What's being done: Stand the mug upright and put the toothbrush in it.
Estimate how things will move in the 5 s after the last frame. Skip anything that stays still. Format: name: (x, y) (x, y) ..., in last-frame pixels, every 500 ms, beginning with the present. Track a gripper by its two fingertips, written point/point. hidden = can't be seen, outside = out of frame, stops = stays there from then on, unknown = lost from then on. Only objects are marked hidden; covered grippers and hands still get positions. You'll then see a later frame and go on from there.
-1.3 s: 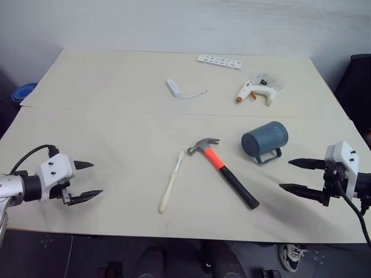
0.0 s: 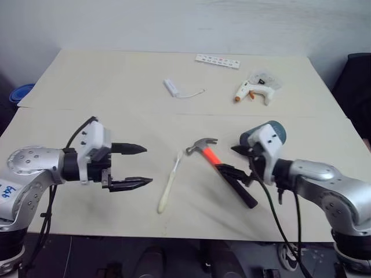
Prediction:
orange and black claw hammer: (220, 168) (221, 166) (223, 164) (254, 155) (307, 164) (341, 171) (346, 173) stops
blue mug: (263, 139) (263, 139) (263, 139) (263, 139) (263, 139) (263, 139) (263, 139) (263, 139) (255, 133) (251, 127) (248, 121)
left gripper: (147, 151)/(153, 180) (159, 152)/(161, 183) (164, 148)/(166, 180) (171, 144)/(173, 175) (182, 139)/(184, 171) (189, 137)/(190, 169) (188, 137)/(190, 170) (188, 134)/(191, 167) (189, 129)/(192, 163) (186, 126)/(189, 160) (182, 124)/(186, 157)
right gripper: (231, 148)/(215, 166) (221, 152)/(209, 164) (217, 153)/(209, 161) (248, 144)/(241, 149) (305, 154)/(296, 156) (345, 153)/(335, 156) (323, 144)/(317, 150) (277, 148)/(274, 151) (268, 138)/(264, 142) (266, 129)/(263, 134) (264, 120)/(262, 125)

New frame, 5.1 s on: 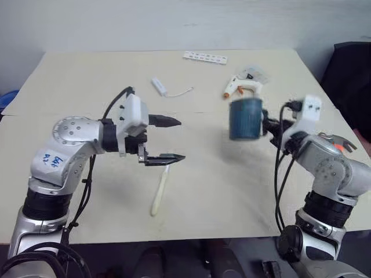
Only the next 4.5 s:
blue mug: (247, 119) (199, 131) (201, 143) (207, 145) (213, 144) stops
white toothbrush: (168, 184) (168, 184) (168, 184) (168, 184) (168, 184) (166, 177) (152, 163) (161, 130) (216, 69) (232, 107)
left gripper: (181, 123)/(185, 157) (157, 122)/(165, 152) (153, 133)/(163, 158) (158, 149)/(170, 169) (164, 167)/(179, 181) (171, 169)/(175, 175) (159, 156)/(161, 160) (166, 123)/(168, 127) (218, 66)/(221, 68) (235, 104)/(238, 106)
right gripper: (264, 119)/(262, 123) (217, 118)/(215, 122) (228, 119)/(217, 134) (237, 134)/(227, 155) (241, 152)/(237, 178) (241, 152)/(234, 176) (242, 152)/(235, 175) (248, 143)/(238, 171) (256, 138)/(243, 166) (263, 137)/(248, 163)

